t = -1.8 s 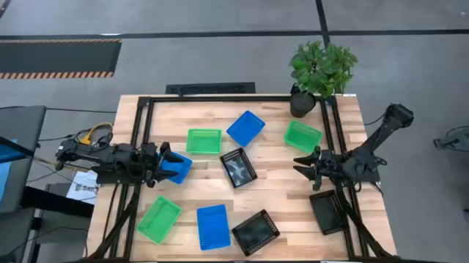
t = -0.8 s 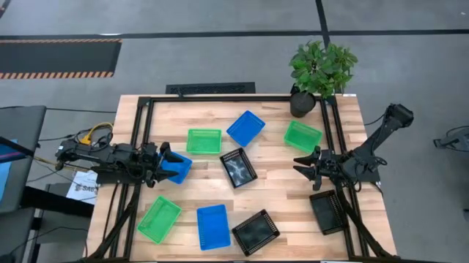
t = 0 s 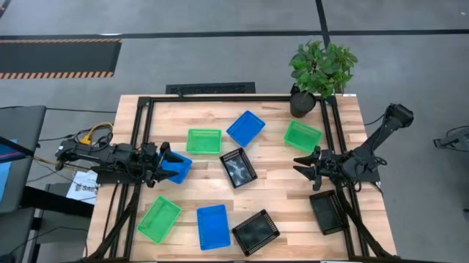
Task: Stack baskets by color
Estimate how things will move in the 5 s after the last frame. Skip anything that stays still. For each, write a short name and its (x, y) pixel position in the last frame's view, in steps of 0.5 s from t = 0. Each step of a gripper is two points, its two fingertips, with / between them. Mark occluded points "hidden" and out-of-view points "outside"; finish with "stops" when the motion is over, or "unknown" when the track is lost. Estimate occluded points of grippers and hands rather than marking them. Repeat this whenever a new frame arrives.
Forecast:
robot's left gripper: (183, 162)/(179, 174) (183, 162)/(179, 174) (184, 158)/(180, 170) (183, 154)/(181, 165) (183, 148)/(181, 157) (177, 135)/(178, 139) (178, 136)/(178, 138) (179, 141)/(175, 143) (177, 137)/(177, 140) (180, 143)/(189, 150) (181, 139)/(189, 146)
robot's right gripper: (293, 167)/(294, 160) (293, 167)/(294, 160) (293, 167)/(294, 160) (291, 164)/(293, 156) (291, 164)/(294, 156) (291, 166)/(292, 161) (291, 161)/(292, 160) (291, 152)/(291, 151) (299, 127)/(301, 123) (288, 144)/(292, 139) (282, 164)/(287, 160)

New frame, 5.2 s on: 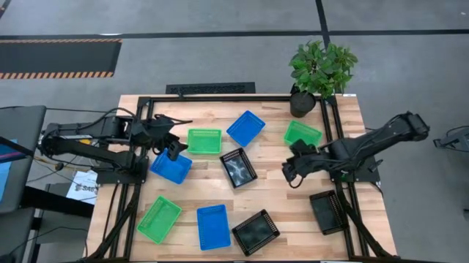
black plastic basket: (328, 212) (328, 212) (328, 212) (328, 212) (323, 208) (296, 184) (255, 158) (241, 166) (243, 172) stops
robot's left gripper: (180, 139)/(188, 146) (174, 133)/(182, 141) (172, 129)/(179, 135) (175, 130)/(182, 136) stops
robot's right gripper: (281, 165)/(286, 161) (262, 168)/(268, 164) (290, 181)/(298, 177) (314, 217)/(324, 215) (311, 225)/(318, 222) (287, 190)/(287, 190) (246, 165)/(246, 165) (234, 177)/(234, 177) (238, 183)/(239, 183) (239, 183)/(240, 183) (234, 182)/(242, 176)

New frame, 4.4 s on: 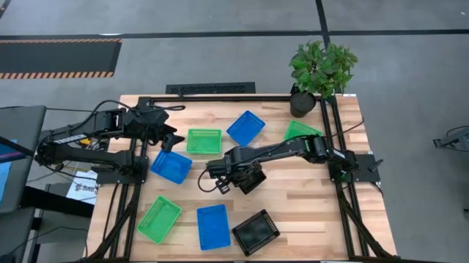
black plastic basket: (245, 173) (244, 173) (244, 173) (243, 172) (243, 172) (243, 172) (243, 172) (243, 172) (248, 173) (256, 174) (264, 174)
black plastic basket: (245, 174) (244, 174) (244, 173) (243, 173) (243, 173) (243, 173) (243, 173) (243, 173) (248, 174) (256, 174) (264, 175)
robot's left gripper: (177, 131)/(184, 138) (177, 131)/(184, 138) (179, 134)/(185, 142) (185, 128)/(190, 136) (187, 125)/(191, 131) (189, 126)/(194, 133) (192, 127)/(196, 134) (192, 125)/(196, 132) (191, 125)/(196, 132) (191, 124)/(196, 131) (192, 128)/(195, 135)
robot's right gripper: (239, 183)/(240, 182) (236, 185)/(242, 180) (240, 168)/(248, 161) (245, 159)/(253, 151) (270, 147)/(278, 140) (265, 160)/(272, 154) (258, 169)/(265, 163) (255, 176)/(261, 170) (263, 178)/(263, 177) (277, 182)/(278, 182) (275, 182)/(285, 180)

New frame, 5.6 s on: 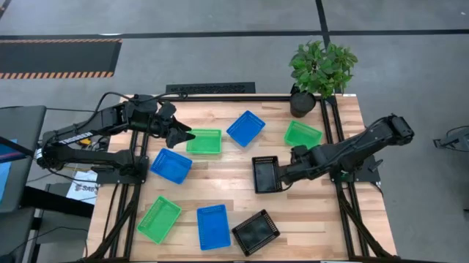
green plastic basket: (303, 137) (303, 137) (303, 137) (303, 137) (302, 137) (300, 138) (289, 136) (261, 124) (227, 125) (209, 133) (211, 140)
robot's left gripper: (191, 129)/(195, 136) (196, 133)/(201, 139) (199, 128)/(203, 134) (197, 116)/(199, 122) (195, 112)/(198, 116) (195, 111)/(198, 116) (193, 112)/(197, 116) (190, 110)/(194, 115) (175, 99)/(178, 103) (168, 98)/(171, 103) (167, 98)/(170, 103)
robot's right gripper: (291, 172)/(302, 170) (303, 165)/(312, 159) (298, 155)/(303, 147) (296, 150)/(301, 142) (293, 153)/(297, 145) (296, 150)/(297, 149) (285, 149)/(285, 149) (256, 137)/(256, 137) (219, 137)/(219, 137) (203, 143)/(203, 142) (211, 152)/(211, 151)

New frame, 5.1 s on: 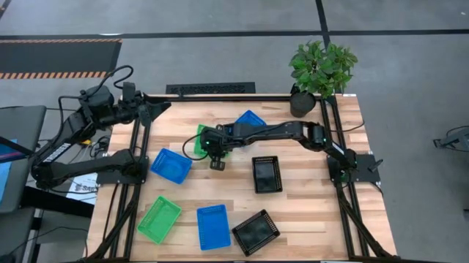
blue plastic basket: (171, 167) (171, 167) (171, 167) (171, 167) (171, 167) (171, 167) (170, 169) (171, 174) (178, 177) (191, 160) (214, 121)
robot's left gripper: (167, 98)/(170, 103) (167, 99)/(171, 104) (168, 102)/(171, 108) (166, 118)/(171, 124) (171, 151)/(175, 160) (176, 152)/(180, 163) (178, 155)/(184, 166) (178, 163)/(182, 169) (180, 168)/(180, 168) (186, 158)/(186, 158) (207, 107)/(207, 107)
robot's right gripper: (212, 152)/(213, 151) (214, 154)/(215, 147) (240, 143)/(243, 136) (262, 165)/(266, 158) (269, 174)/(275, 168) (269, 175)/(275, 169) (271, 176)/(276, 170) (272, 177)/(277, 171) (272, 177)/(277, 171) (272, 170)/(277, 164) (259, 137)/(266, 133)

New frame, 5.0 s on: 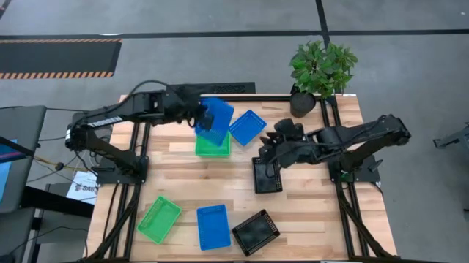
blue plastic basket: (214, 121) (223, 106) (228, 106) (232, 106) (235, 103) (242, 108) (248, 120) (249, 125) stops
robot's left gripper: (207, 107)/(207, 107) (213, 91)/(213, 91) (220, 92)/(220, 92) (225, 99)/(225, 99) (225, 102)/(227, 104) (204, 91)/(212, 104) (185, 80)/(195, 93) (184, 79)/(195, 90) (183, 81)/(192, 93) (180, 115)/(187, 127) (179, 117)/(186, 128)
robot's right gripper: (259, 137)/(266, 133) (238, 120)/(245, 115) (236, 117)/(243, 112) (241, 117)/(243, 115) (244, 116)/(244, 116) (253, 110)/(253, 110) (254, 129)/(254, 129) (253, 131)/(256, 133) (251, 129)/(258, 132) (268, 198)/(276, 197) (271, 227)/(278, 222)

